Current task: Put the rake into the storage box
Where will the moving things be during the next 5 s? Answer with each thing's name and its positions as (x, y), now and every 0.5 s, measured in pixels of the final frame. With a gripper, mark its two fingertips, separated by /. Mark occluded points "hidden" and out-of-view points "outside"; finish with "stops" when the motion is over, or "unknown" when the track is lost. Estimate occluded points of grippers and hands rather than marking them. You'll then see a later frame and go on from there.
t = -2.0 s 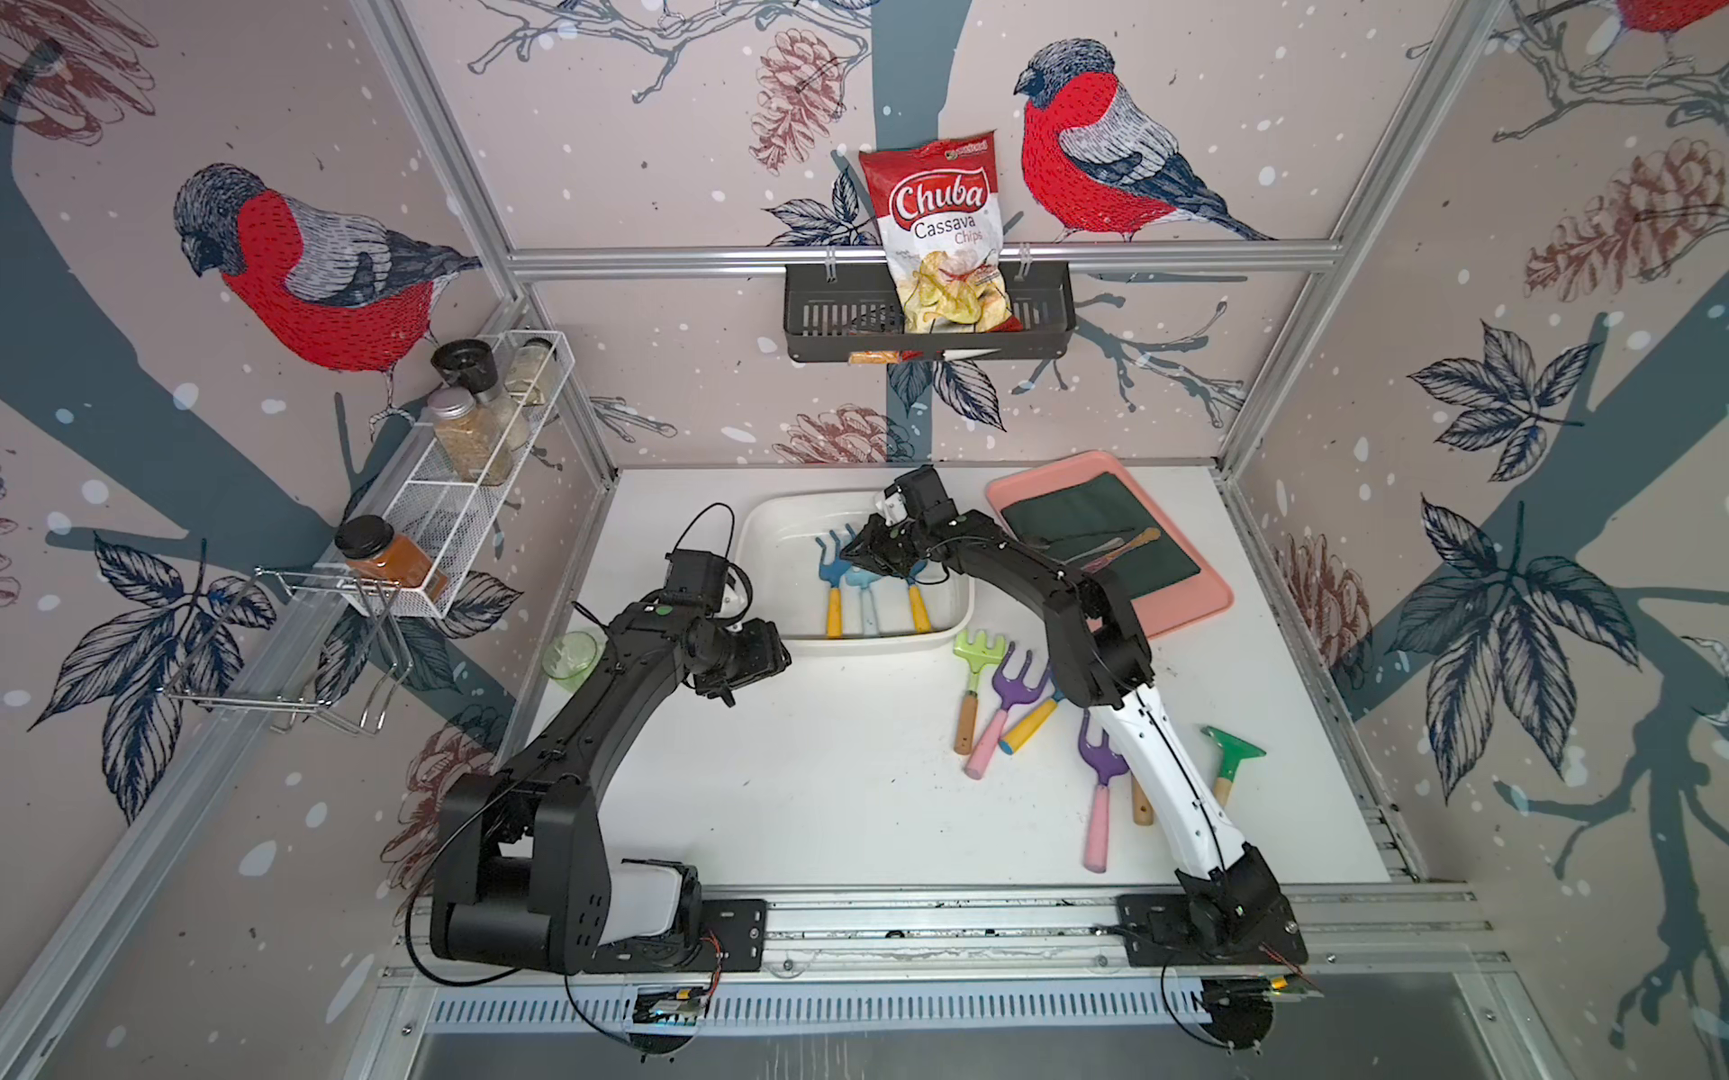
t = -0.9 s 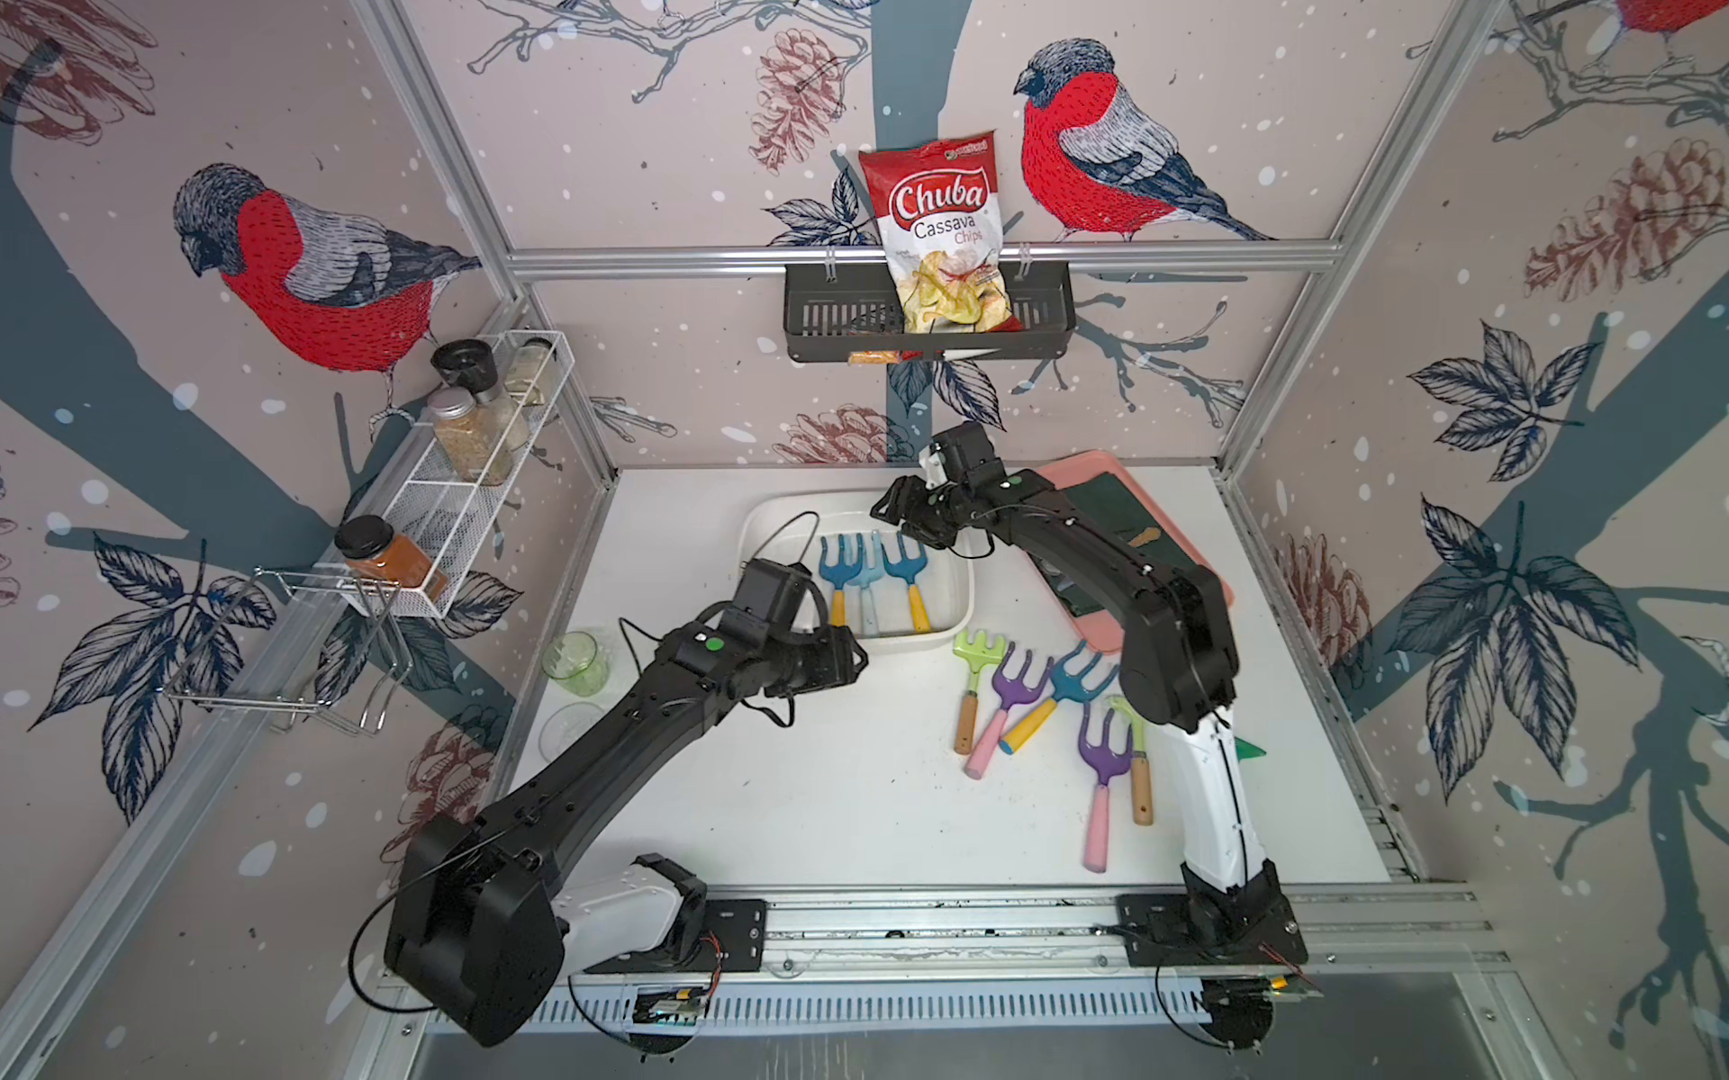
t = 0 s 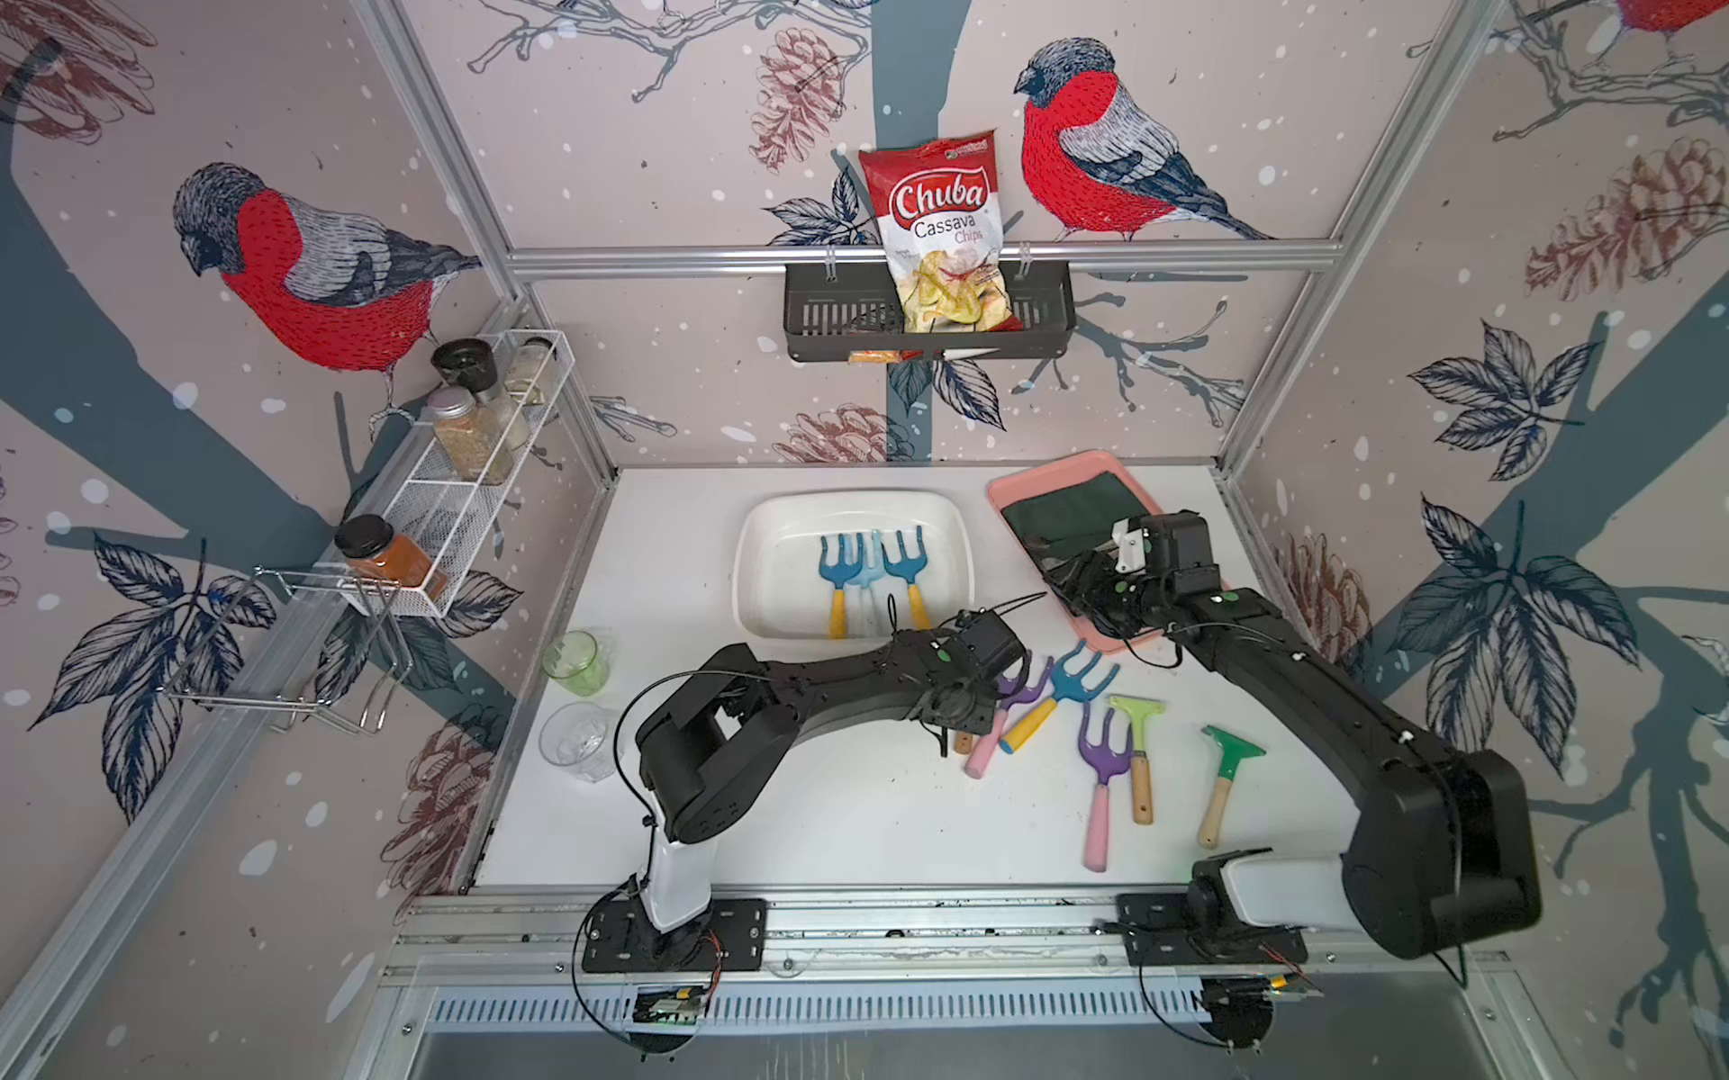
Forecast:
light green rake with brown wooden handle: (973, 688) hidden hidden hidden hidden hidden (876, 557) (819, 561) (807, 577) (805, 582) (786, 588)
robot's left gripper: (950, 707)/(979, 713) (956, 718)/(971, 721) (972, 701)/(988, 704) (997, 674)/(1013, 676) (996, 665)/(1012, 666) (890, 637)/(935, 633) (748, 653)/(791, 636) (737, 672)/(781, 655) stops
robot's right gripper: (1047, 576)/(1073, 600) (1052, 582)/(1077, 606) (1047, 587)/(1071, 611) (995, 609)/(1020, 628) (985, 609)/(989, 612) (951, 582)/(956, 586) (849, 536)/(854, 539) (799, 551)/(803, 555) (791, 568)/(796, 572) (790, 565)/(803, 577) (796, 557)/(814, 573)

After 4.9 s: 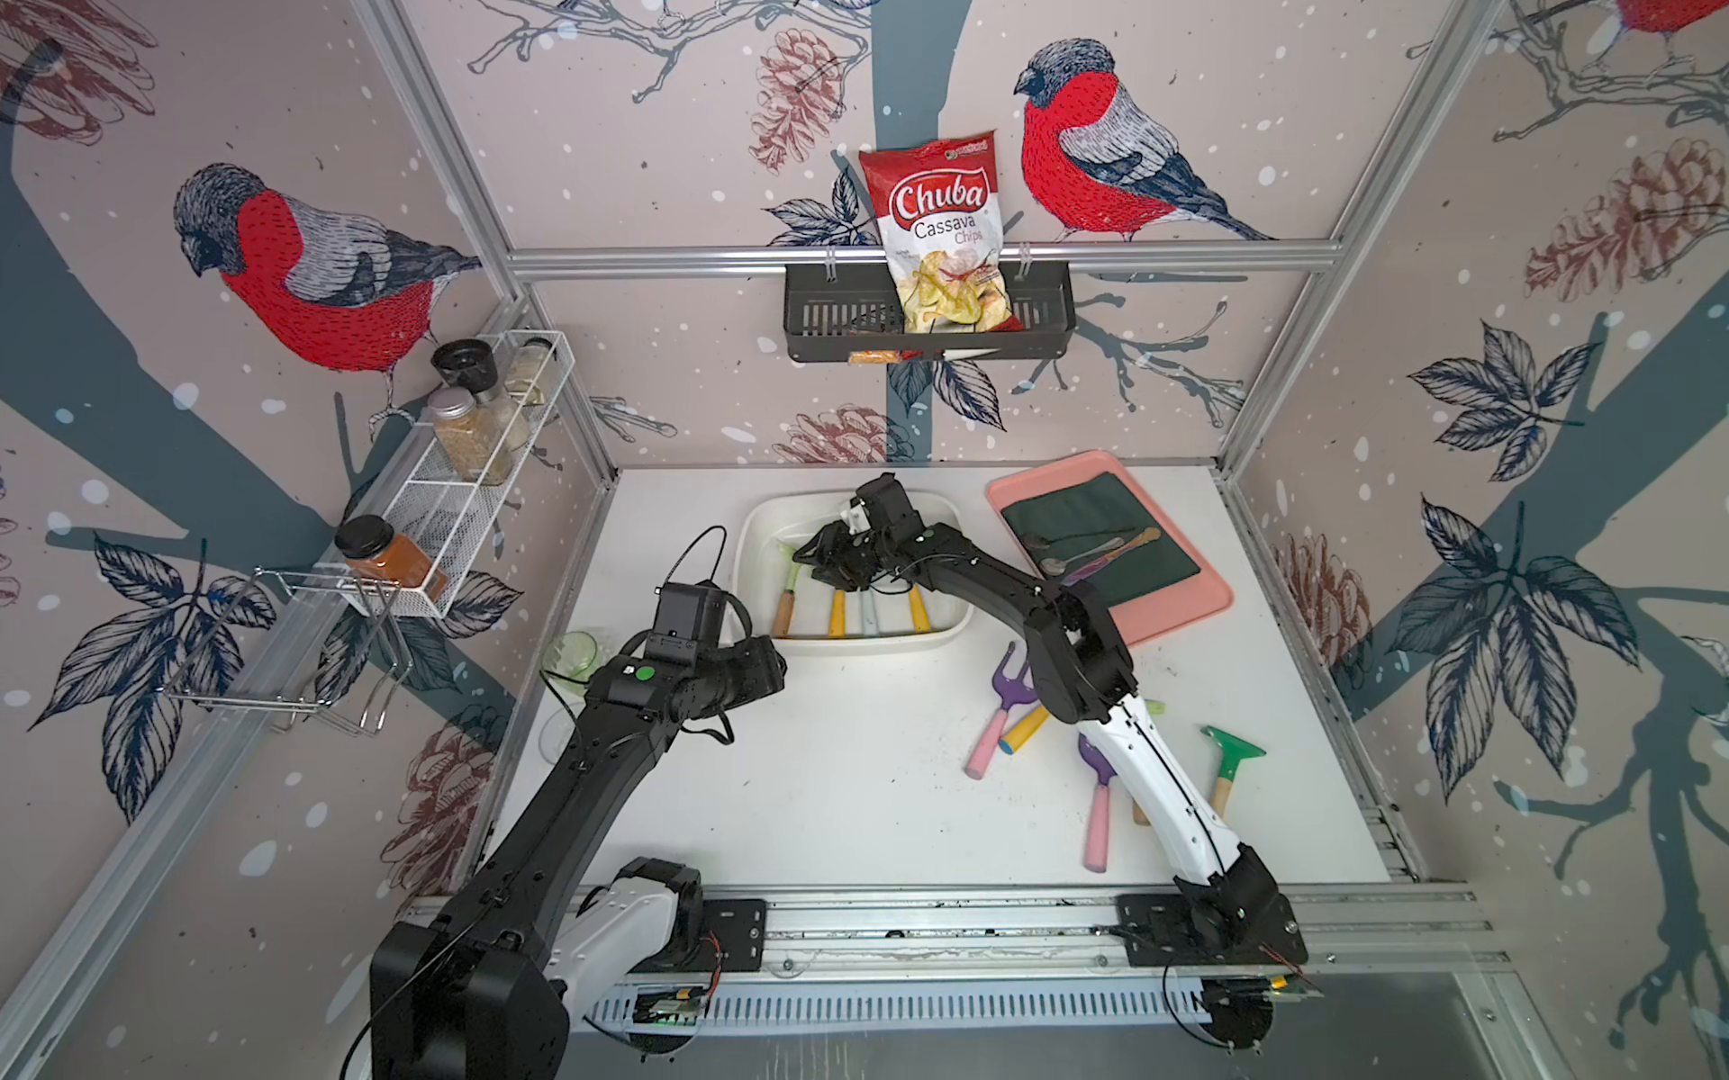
purple fork rake with pink handle: (1002, 710) (1002, 710) (1002, 710) (1002, 710) (1002, 710) (994, 704) (1001, 665) (1013, 630) (1008, 614) (946, 598) (872, 579)
robot's left gripper: (740, 682)/(783, 666) (745, 677)/(787, 661) (864, 700)/(909, 700) (956, 729)/(994, 743) (958, 744)/(990, 758) (962, 754)/(976, 760) (974, 723)/(990, 728) (992, 682)/(1008, 686) (979, 678)/(1004, 683) (837, 639)/(880, 632) (744, 662)/(787, 647)
robot's right gripper: (792, 556)/(809, 572) (808, 526)/(828, 541) (985, 572)/(1009, 590) (1066, 577)/(1087, 597) (1073, 586)/(1093, 607) (1070, 592)/(1091, 613) (1058, 598)/(1079, 618) (1041, 596)/(1057, 611) (1025, 587)/(1027, 589) (966, 546)/(968, 548) (847, 522)/(850, 524)

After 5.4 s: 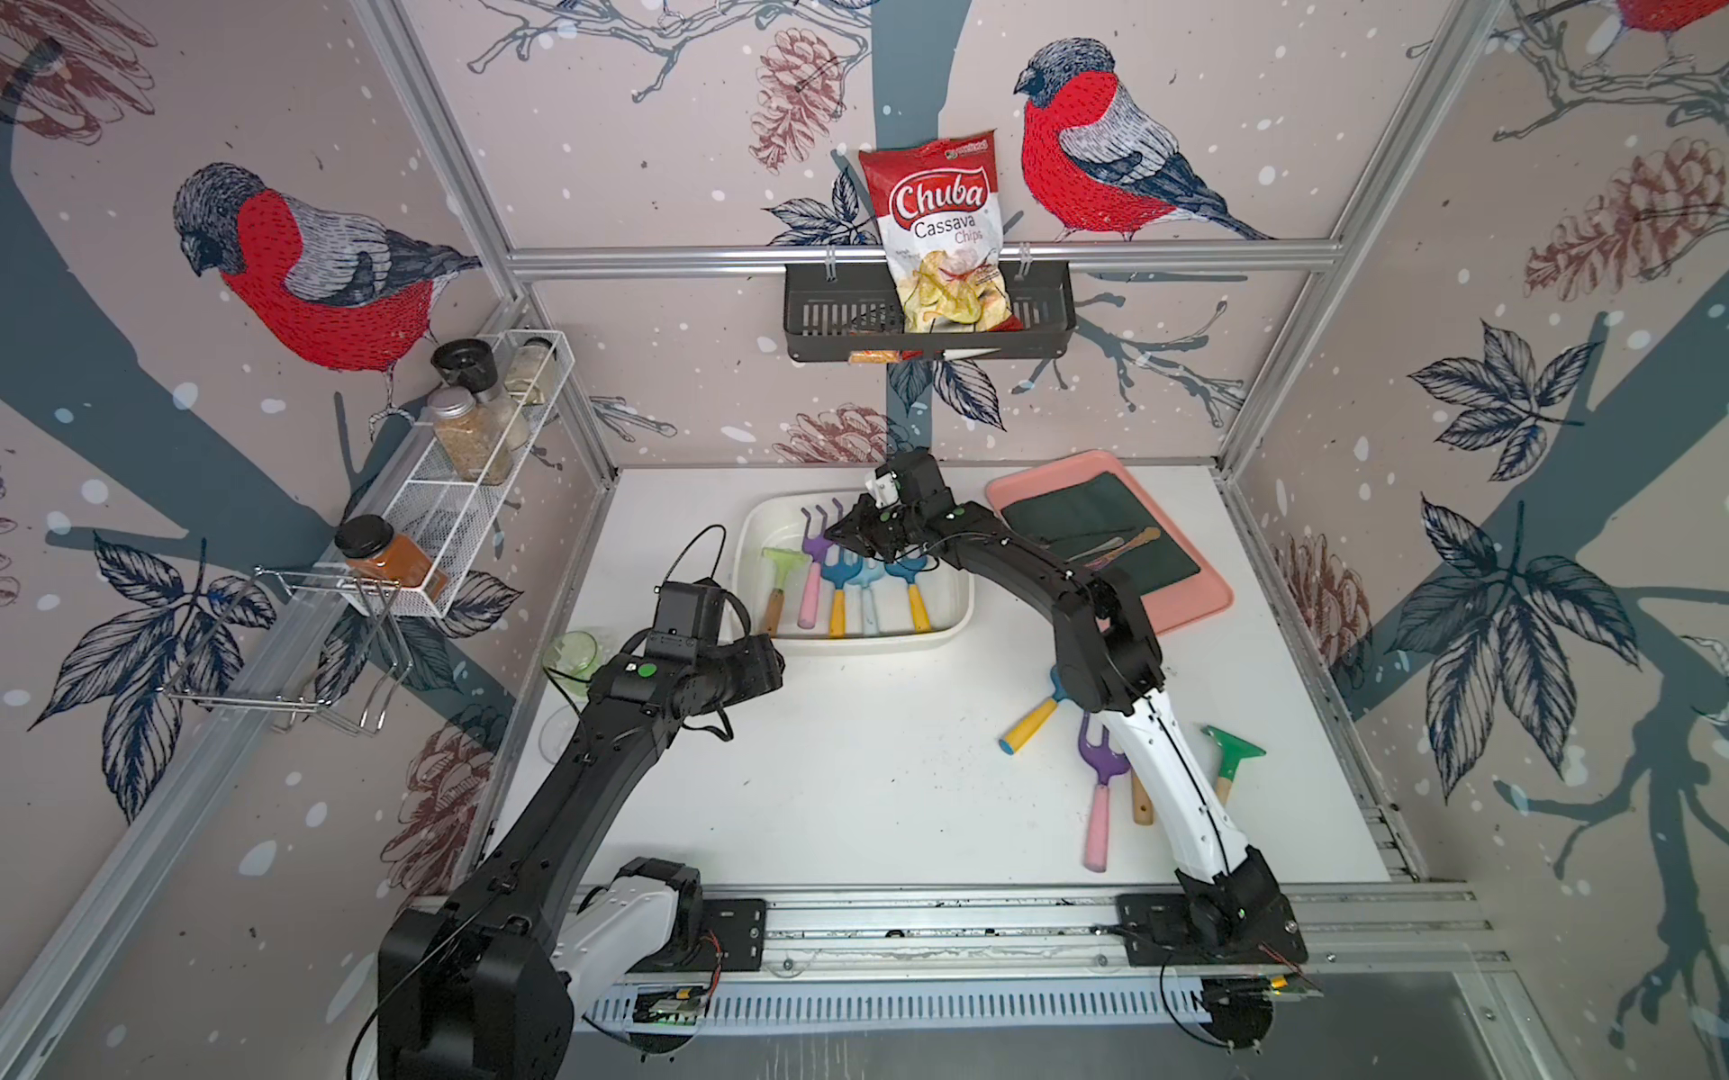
light green rake with tan wooden handle: (1137, 756) (1137, 756) (1137, 756) (1137, 756) (1137, 756) (1137, 756) (1137, 756) (1137, 756) (1139, 755) (1138, 739) (1104, 680)
robot's left gripper: (739, 678)/(781, 663) (741, 684)/(783, 670) (746, 688)/(787, 673) (746, 685)/(788, 670) (769, 684)/(809, 671) (809, 676)/(847, 665) (818, 677)/(856, 668) (819, 675)/(857, 666) (820, 674)/(858, 665) (819, 671)/(857, 661) (835, 652)/(870, 640)
robot's right gripper: (823, 534)/(825, 536) (824, 545)/(826, 547) (820, 542)/(831, 553) (823, 517)/(846, 539) (920, 519)/(963, 540) (1091, 713)/(1149, 746) (1119, 757)/(1167, 791) (1118, 764)/(1154, 789) (1122, 780)/(1147, 795) (1124, 773)/(1142, 783) (1112, 712)/(1129, 721)

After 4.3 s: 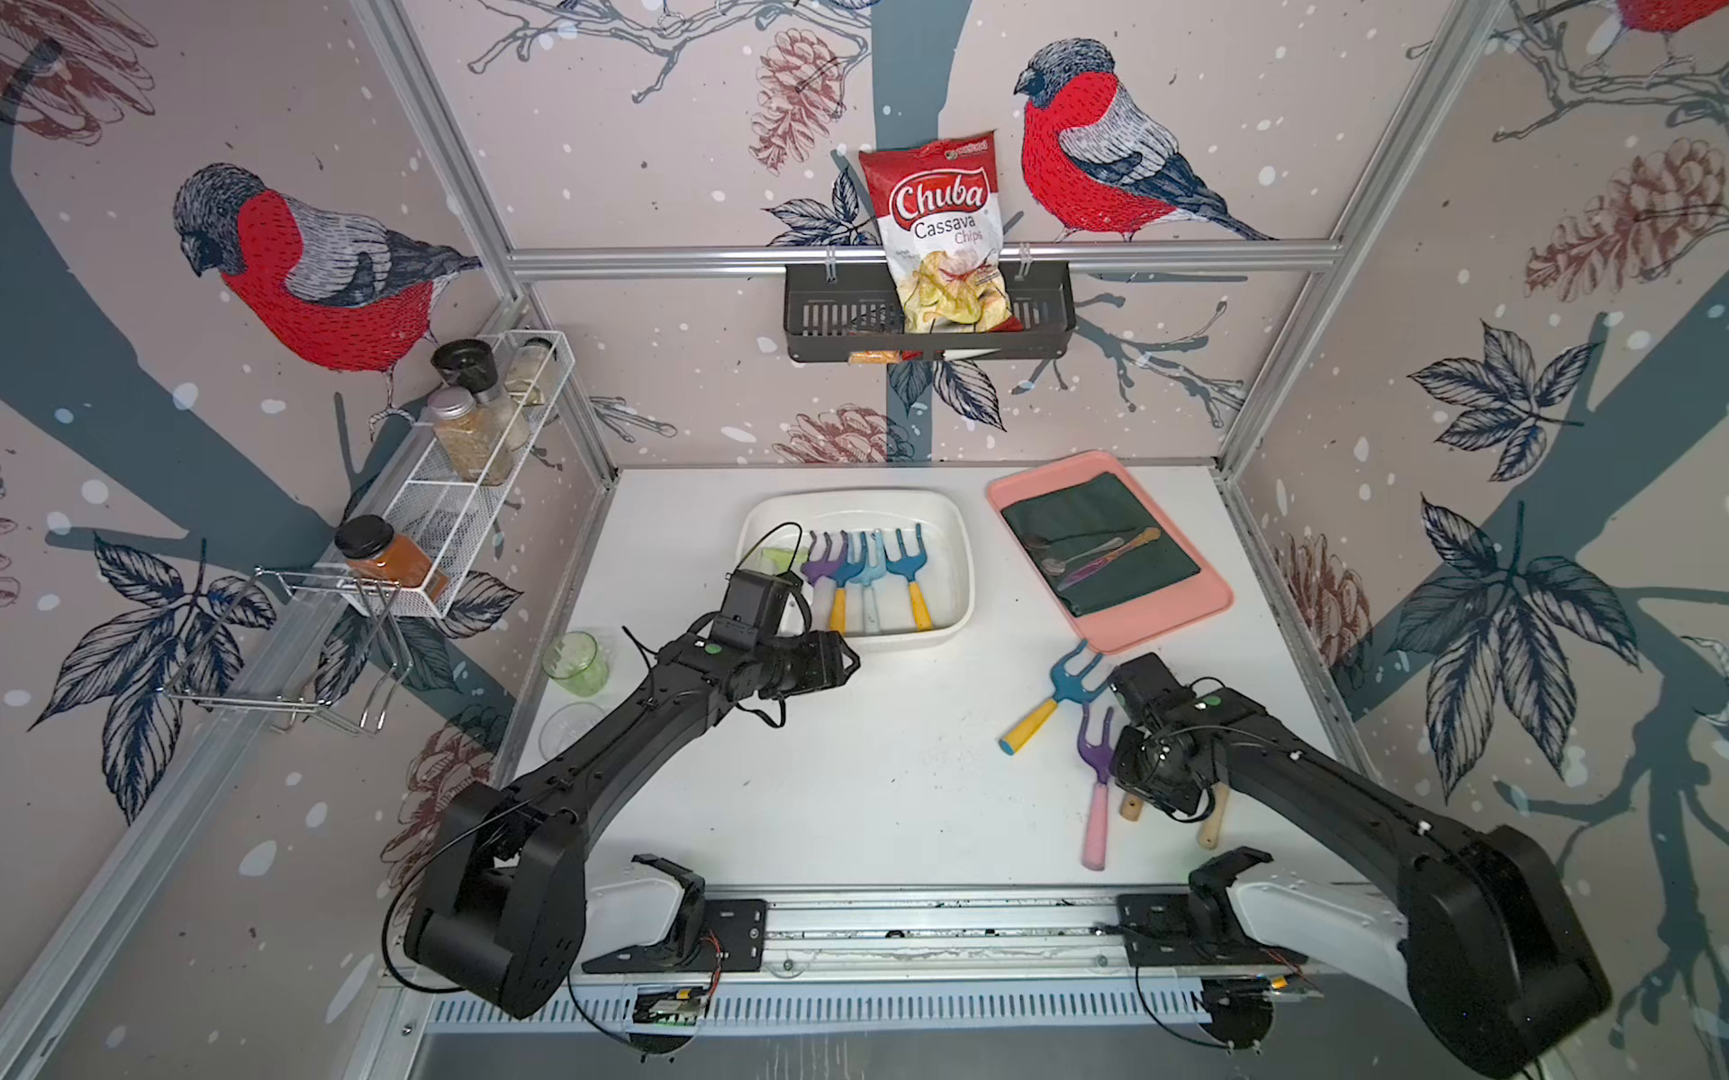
light green rake with tan wooden handle: (1140, 753) (1135, 724) (1063, 640) (949, 617) (915, 611) (899, 608) (890, 610) (889, 600) (907, 577) (919, 573) (926, 578)
robot's left gripper: (819, 672)/(857, 663) (823, 666)/(860, 656) (855, 614)/(888, 602) (862, 557)/(894, 544) (870, 568)/(898, 555) (883, 569)/(900, 561) (888, 569)/(893, 566) (890, 560)/(892, 559) (912, 534)/(915, 533) (931, 544)/(933, 543) (938, 546)/(940, 545)
robot's right gripper: (1127, 784)/(1144, 793) (1125, 754)/(1143, 764) (1041, 659)/(1057, 666) (927, 645)/(944, 645) (910, 639)/(926, 639) (888, 642)/(904, 641) (879, 644)/(896, 643) (871, 642)/(912, 641) (988, 607)/(1035, 620) (1043, 604)/(1090, 622) (1047, 612)/(1093, 630)

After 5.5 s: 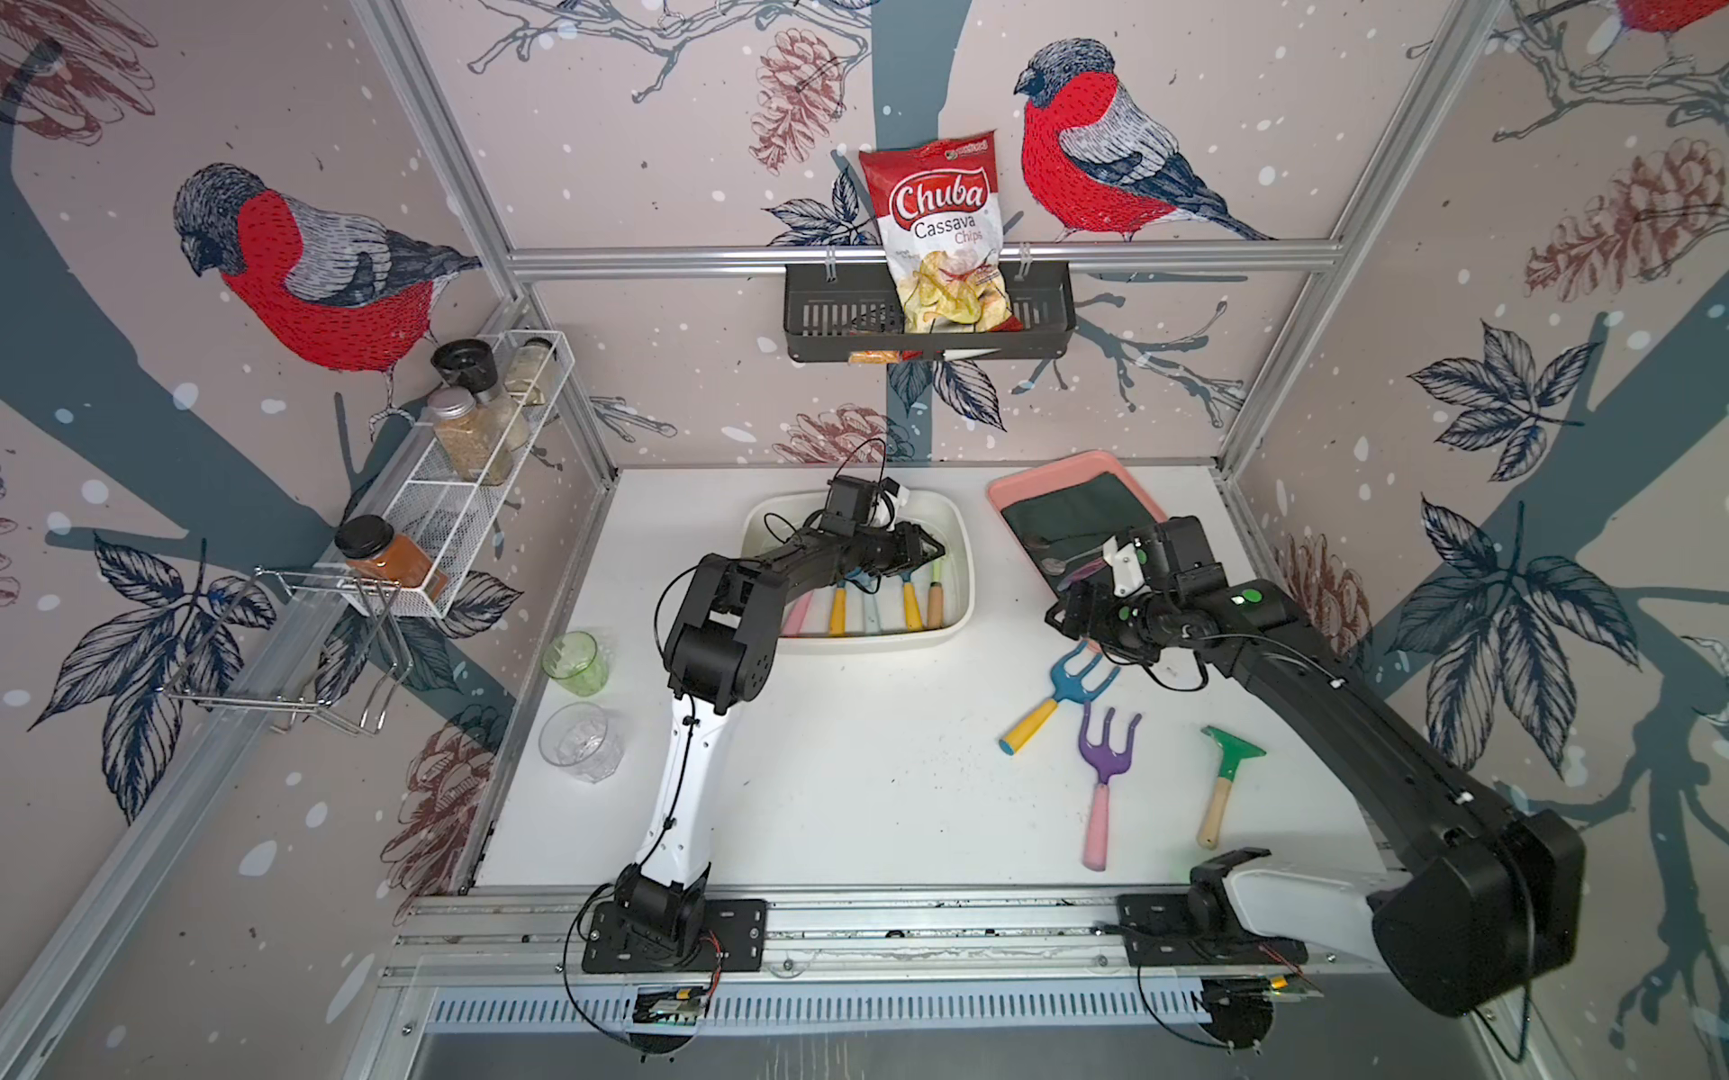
purple fork rake with pink handle: (1102, 786) (1102, 786) (1102, 786) (1102, 786) (1102, 786) (1102, 786) (1102, 786) (1102, 786) (1102, 786) (1096, 777) (1064, 730)
robot's left gripper: (928, 556)/(944, 550) (921, 544)/(944, 537) (906, 551)/(932, 543) (896, 566)/(922, 559) (919, 544)/(946, 537) (953, 525)/(979, 519) (950, 537)/(979, 533) (928, 548)/(957, 543) (926, 528)/(955, 523) (925, 529)/(955, 524) (944, 568)/(973, 563)
robot's right gripper: (1048, 617)/(1094, 635) (1068, 645)/(1117, 669) (1068, 758)/(1123, 784) (1070, 797)/(1110, 816) (1059, 788)/(1111, 816) (1060, 744)/(1117, 778) (1066, 735)/(1123, 769) (1064, 738)/(1121, 772) (1065, 773)/(1116, 800) (1082, 806)/(1098, 814) (1066, 749)/(1079, 756)

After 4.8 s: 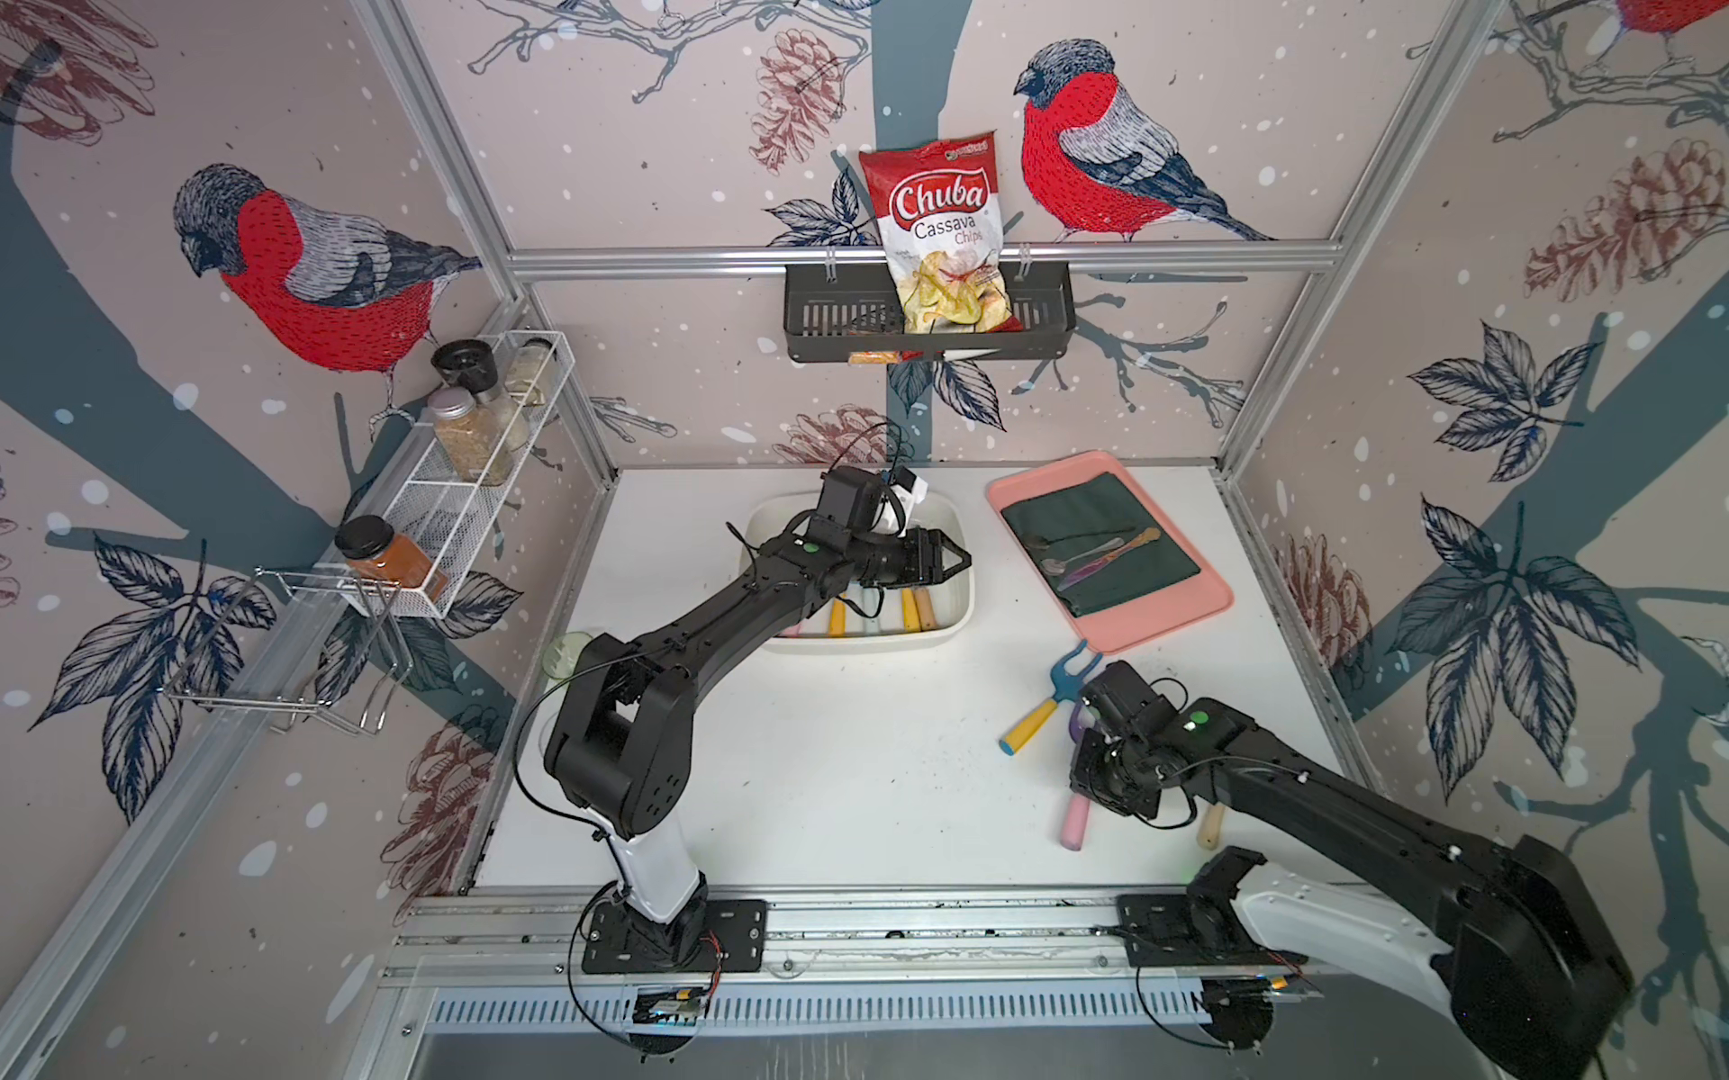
purple fork rake with pink handle: (1086, 764) (1032, 678) (981, 621) (973, 624) (937, 599) (897, 577) (873, 567) (876, 575) stops
robot's left gripper: (939, 564)/(969, 560) (952, 573)/(977, 567) (947, 590)/(969, 585) (951, 581)/(965, 579) (926, 558)/(928, 557) (870, 513)/(872, 513) (869, 536)/(871, 535) (867, 549)/(873, 546) (853, 550)/(874, 540) (837, 542)/(863, 532) (832, 545)/(859, 535)
robot's right gripper: (1074, 785)/(1087, 792) (1024, 701)/(1037, 705) (973, 645)/(985, 646) (962, 647)/(975, 647) (957, 636)/(999, 638) (1007, 638)/(1052, 647) (1011, 648)/(1056, 658) (1009, 648)/(1053, 659) (1012, 663)/(1057, 676) (1025, 698)/(1073, 715) (1002, 724)/(1043, 733)

